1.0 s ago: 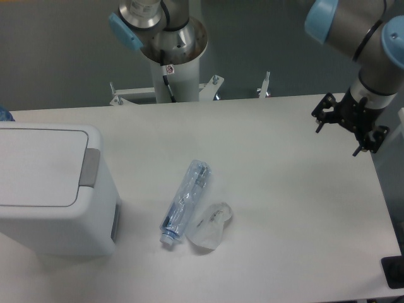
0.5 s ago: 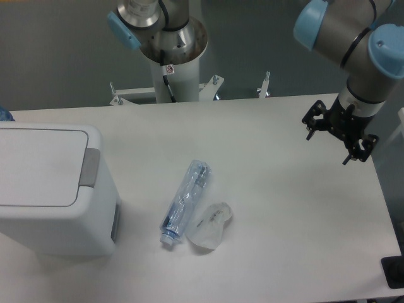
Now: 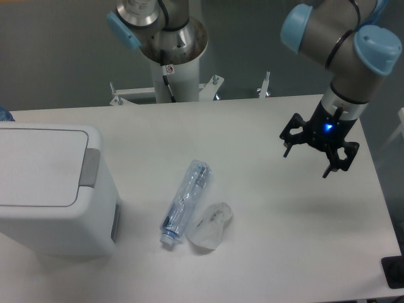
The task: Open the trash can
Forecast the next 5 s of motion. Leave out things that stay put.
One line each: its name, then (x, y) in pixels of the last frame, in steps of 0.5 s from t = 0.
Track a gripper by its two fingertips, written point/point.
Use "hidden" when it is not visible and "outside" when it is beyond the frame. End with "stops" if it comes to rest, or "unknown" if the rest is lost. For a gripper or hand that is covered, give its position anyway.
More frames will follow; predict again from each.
white trash can lid: (39, 167) (39, 167) (39, 167) (39, 167) (39, 167) (39, 167) (39, 167) (27, 145) (3, 101) hidden hidden
gripper: (323, 173)/(287, 154) (302, 179)/(263, 164) (273, 166)/(234, 152) (206, 155)/(163, 139) (165, 170)/(121, 152) (132, 176)/(88, 155) (134, 189)/(91, 169) (139, 190)/(96, 170) (142, 191)/(99, 172) (142, 190)/(97, 170) (198, 195)/(152, 184)

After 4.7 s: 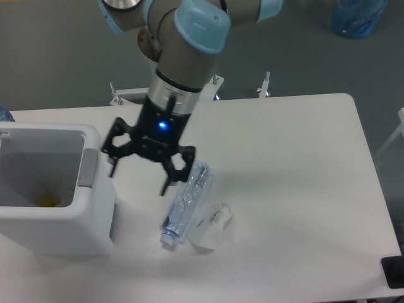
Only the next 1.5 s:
gripper: (155, 191)/(109, 173) (224, 205)/(179, 194) (298, 220)/(253, 208) (314, 228)/(275, 209)

